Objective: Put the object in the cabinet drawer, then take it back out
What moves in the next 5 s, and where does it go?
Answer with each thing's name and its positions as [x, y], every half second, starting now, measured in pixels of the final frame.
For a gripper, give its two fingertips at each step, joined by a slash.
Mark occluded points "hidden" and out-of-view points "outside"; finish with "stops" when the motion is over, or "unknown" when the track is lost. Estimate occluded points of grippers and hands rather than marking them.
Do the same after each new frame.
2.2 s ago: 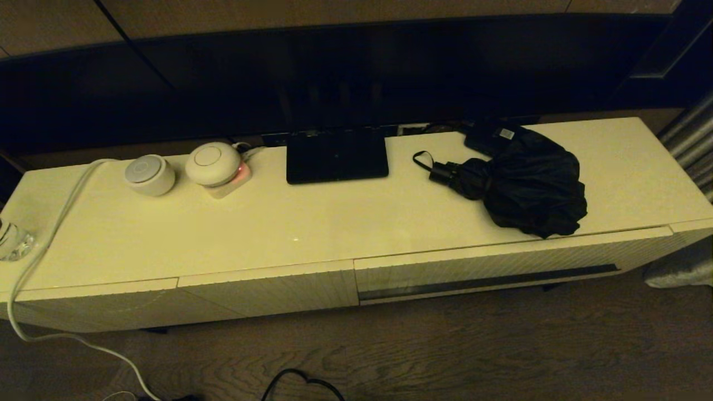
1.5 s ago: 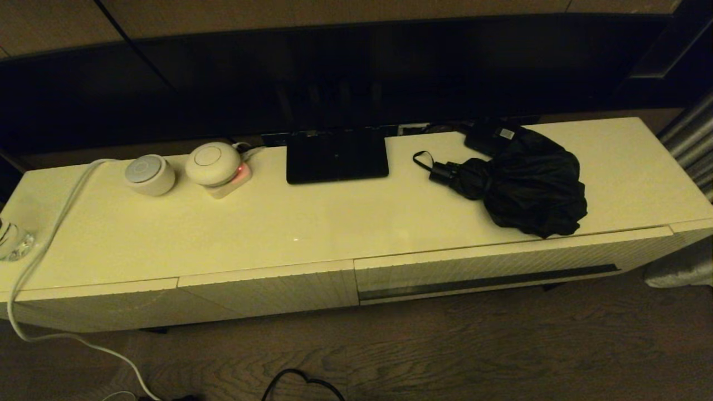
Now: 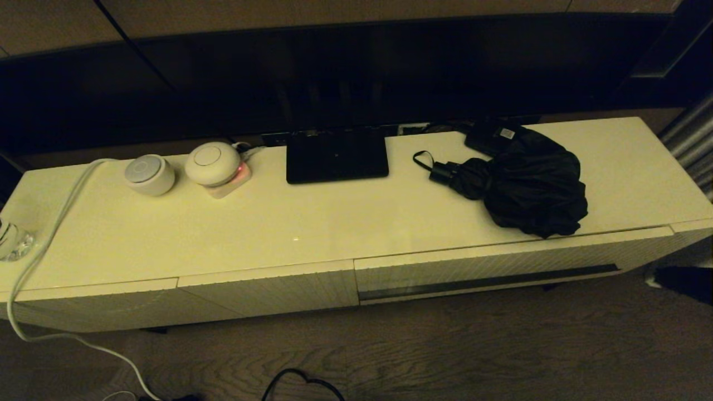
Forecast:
robot's right gripper: [656, 271]/[657, 270] [567, 322]/[567, 321] [522, 328]/[521, 326] [500, 334]/[500, 333] [488, 328]/[487, 327] [485, 329]/[479, 306] [486, 330]/[476, 289] [482, 329]/[472, 283] [475, 322]/[468, 276] [474, 323]/[468, 278] [484, 342]/[474, 293]

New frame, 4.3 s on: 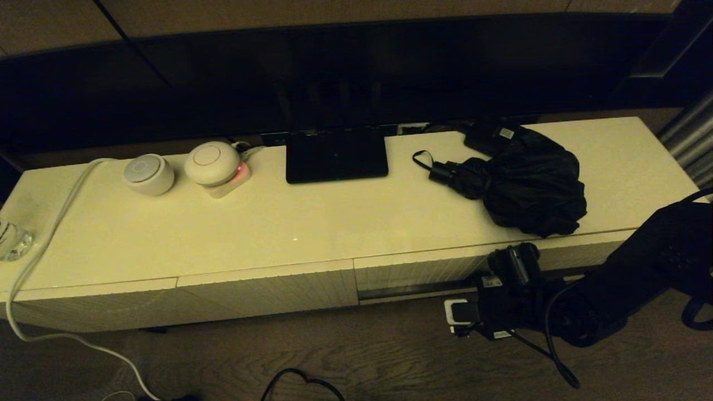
white cabinet drawer: [509, 258] [509, 258] [512, 266] [516, 277] [517, 281] stops
robot's right gripper: [473, 320]/[467, 275] [479, 333]/[471, 285] [493, 361]/[481, 309] [507, 387]/[491, 330] outside/[503, 343] [534, 400]/[515, 335] outside/[578, 341] [646, 376]/[647, 372] [614, 349]/[615, 348] [563, 316]/[564, 316] [537, 291]/[538, 291]

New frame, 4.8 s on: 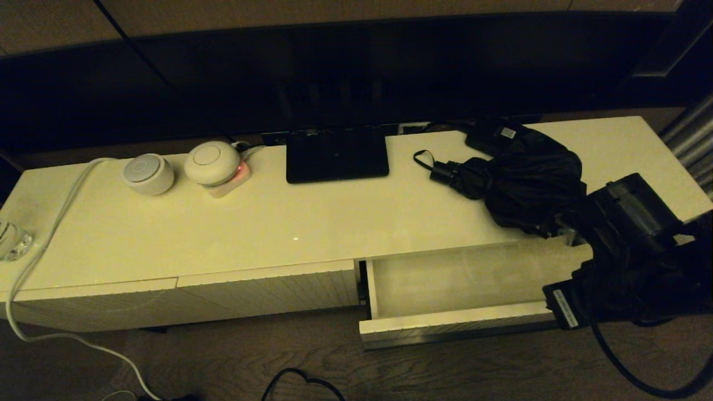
white cabinet drawer: [518, 283] [518, 283] [518, 284] [518, 284] [519, 287] [523, 302] [527, 316] [529, 323] stops
robot's right gripper: [548, 301]/[549, 301] [528, 282]/[530, 282] [519, 273]/[520, 273] [516, 281]/[517, 281] [530, 306]/[532, 306] [543, 339]/[544, 339] [558, 372]/[559, 372] [558, 368]/[559, 368] [589, 325]/[591, 325] [650, 310]/[651, 308] [585, 258]/[585, 257]

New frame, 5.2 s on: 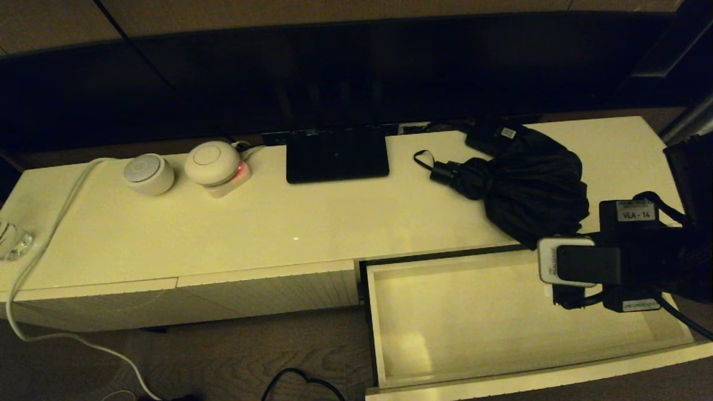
black folding umbrella: [518, 185] [518, 185] [518, 185] [518, 185] [518, 185] [518, 185] [518, 185] [519, 186] [520, 188] [520, 187] [539, 192]
robot's right gripper: [566, 250]/[566, 241] [551, 240]/[555, 193] [548, 238]/[559, 178] [559, 245]/[577, 181] [544, 249]/[580, 191] [529, 233]/[564, 182] [521, 223]/[553, 176] [520, 222]/[551, 177] [528, 222]/[543, 198] [534, 222]/[545, 203] [555, 206]/[564, 187]

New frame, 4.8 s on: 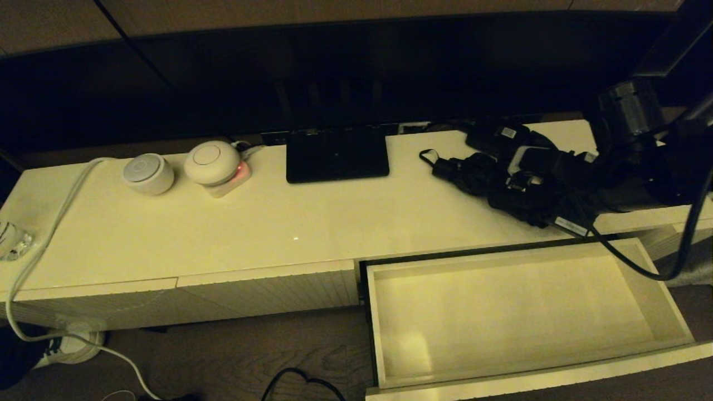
black folding umbrella: [522, 183] [563, 207] [616, 259] [606, 298] [583, 300] [559, 294] [536, 288] [533, 297] [533, 307] stops
robot's right gripper: [541, 209]/[550, 191] [595, 229]/[602, 206] [664, 293]/[667, 263] [659, 334]/[660, 306] [590, 319]/[592, 296] [566, 309]/[568, 291] [561, 304]/[563, 287] [568, 311]/[570, 282] [575, 316]/[578, 265] [631, 364]/[624, 305] outside

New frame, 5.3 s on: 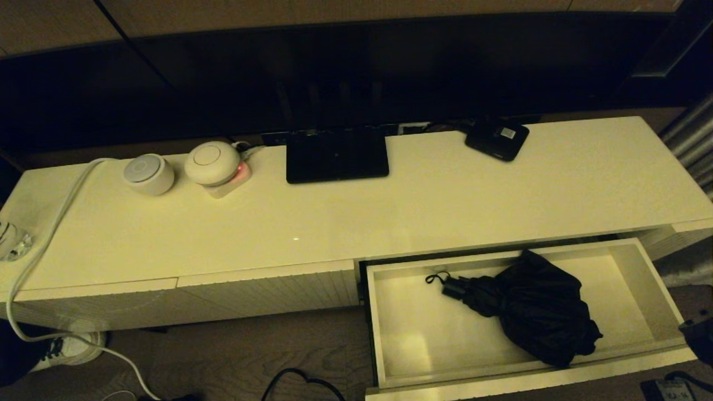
black folding umbrella: [533, 307] [533, 307] [530, 301] [520, 276] [510, 251] hidden hidden hidden hidden hidden hidden
white cabinet drawer: [529, 323] [529, 323] [528, 317] [521, 296] [515, 276] [511, 265] [510, 261] stops
robot's right gripper: outside outside [555, 383]/[555, 381] [536, 340]/[536, 338] [528, 303]/[528, 302] [513, 269]/[513, 268] [518, 263]/[518, 262] [564, 288]/[564, 286] [644, 395]/[644, 393] [593, 395]/[593, 393] [527, 369]/[527, 367]

